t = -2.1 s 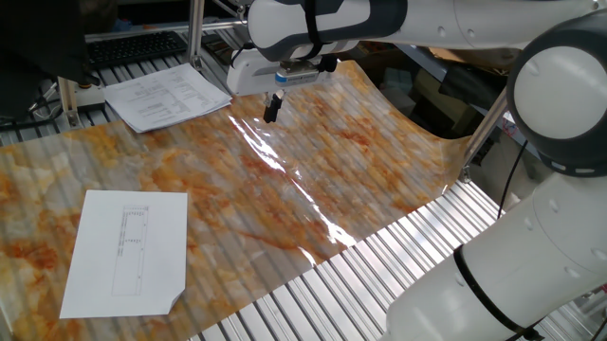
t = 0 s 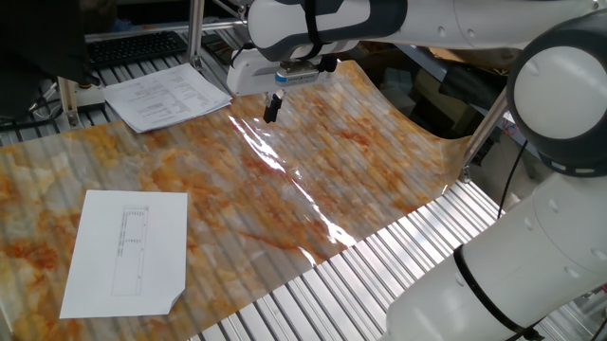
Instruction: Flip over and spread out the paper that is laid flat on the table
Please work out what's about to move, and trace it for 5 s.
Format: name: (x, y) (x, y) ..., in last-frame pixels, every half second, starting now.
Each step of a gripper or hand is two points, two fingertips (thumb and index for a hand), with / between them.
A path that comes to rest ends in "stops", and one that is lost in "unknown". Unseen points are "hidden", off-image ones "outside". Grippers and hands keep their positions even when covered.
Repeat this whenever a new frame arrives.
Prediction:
white printed paper sheet: (129, 253) (129, 253) (129, 253) (129, 253) (129, 253) (129, 253) (129, 253) (129, 253) (129, 253) (136, 251) (166, 231)
human hand: outside outside outside outside outside outside outside outside (43, 205)/(80, 217) (67, 203)/(102, 219) (98, 198)/(126, 214)
gripper: (270, 120)/(270, 120) (270, 120)/(270, 120) (270, 120)/(270, 120) (269, 121)/(269, 121) (263, 124)/(263, 124) (258, 137)/(258, 137) (257, 147)/(257, 147) (254, 152)/(254, 152) stops

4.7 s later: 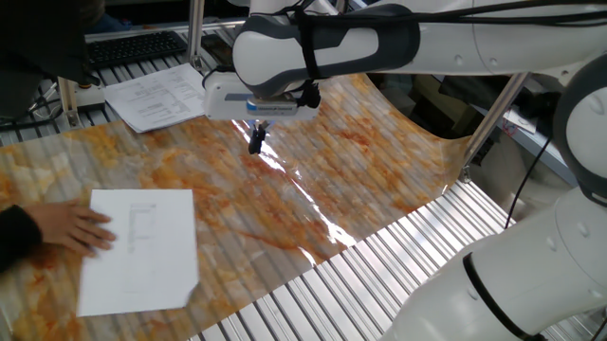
white printed paper sheet: (139, 250) (183, 218) (213, 207) (242, 199) (256, 192) stops
human hand: (77, 202)/(111, 220) (113, 195)/(136, 210) (157, 195)/(186, 207) (184, 181)/(212, 190) (190, 160)/(212, 166) (183, 148)/(211, 153) outside outside outside outside outside
gripper: (254, 152)/(254, 152) (254, 152)/(254, 152) (254, 156)/(254, 156) (255, 158)/(255, 158) (268, 158)/(268, 158) (276, 159)/(276, 159) (284, 159)/(284, 159) (283, 159)/(283, 159) (284, 160)/(284, 160) (283, 161)/(283, 161) (286, 166)/(286, 166)

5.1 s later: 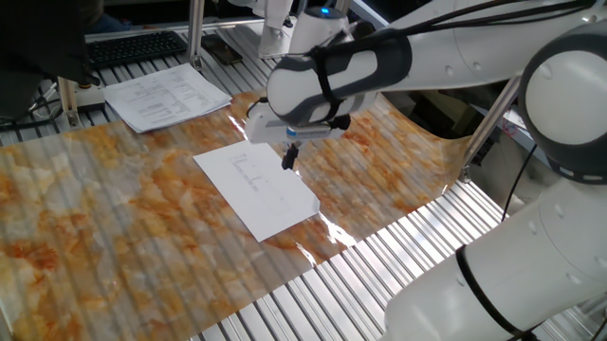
gripper: (287, 167)/(287, 167) (293, 174)/(293, 174) (305, 175)/(305, 175) (312, 178)/(312, 178) (318, 180)/(318, 180) (327, 184)/(327, 184) (327, 187)/(327, 187) (327, 189)/(327, 189) (326, 190)/(326, 190) stops

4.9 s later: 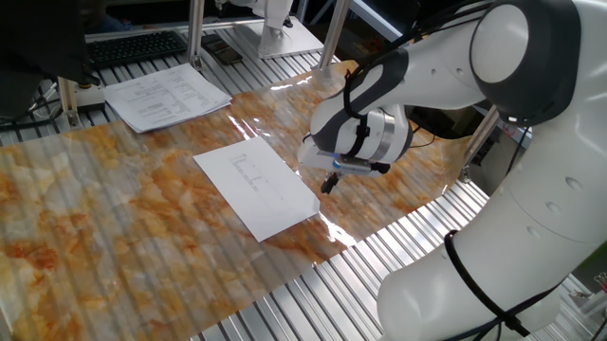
gripper: (324, 192)/(324, 192) (321, 196)/(321, 196) (321, 199)/(321, 199) (321, 199)/(321, 199) (321, 199)/(321, 199) (334, 201)/(308, 198) (335, 204)/(304, 201) (332, 207)/(302, 205) stops

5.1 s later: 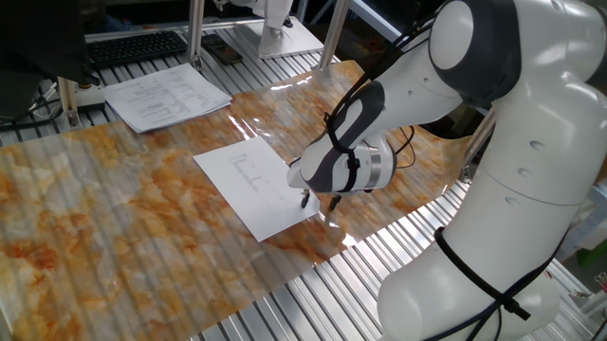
white printed paper sheet: (258, 188) (258, 188) (258, 188) (259, 188) (262, 189) (265, 188) (271, 186) (280, 180) (290, 173) (298, 169) (308, 164)
gripper: (332, 208)/(301, 206) (332, 208)/(301, 206) (332, 208)/(301, 206) (319, 203)/(319, 203) (322, 199)/(322, 199) (325, 189)/(325, 189) (330, 178)/(330, 178) (334, 172)/(334, 172) (344, 155)/(344, 155) (349, 149)/(349, 149) (358, 140)/(358, 140)

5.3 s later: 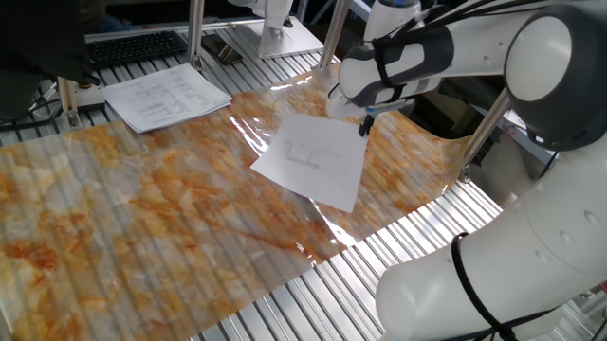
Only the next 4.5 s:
white printed paper sheet: (314, 161) (318, 158) (324, 156) (325, 155) (325, 156) (324, 154) (330, 145) (342, 137) (359, 131) (366, 128)
gripper: (362, 135)/(362, 135) (368, 129)/(368, 129) (371, 127)/(371, 127) (371, 127)/(371, 127) (370, 128)/(370, 128) (369, 128)/(369, 128) (372, 125)/(372, 125) (393, 102)/(393, 102) (398, 96)/(398, 96) (391, 99)/(391, 99)

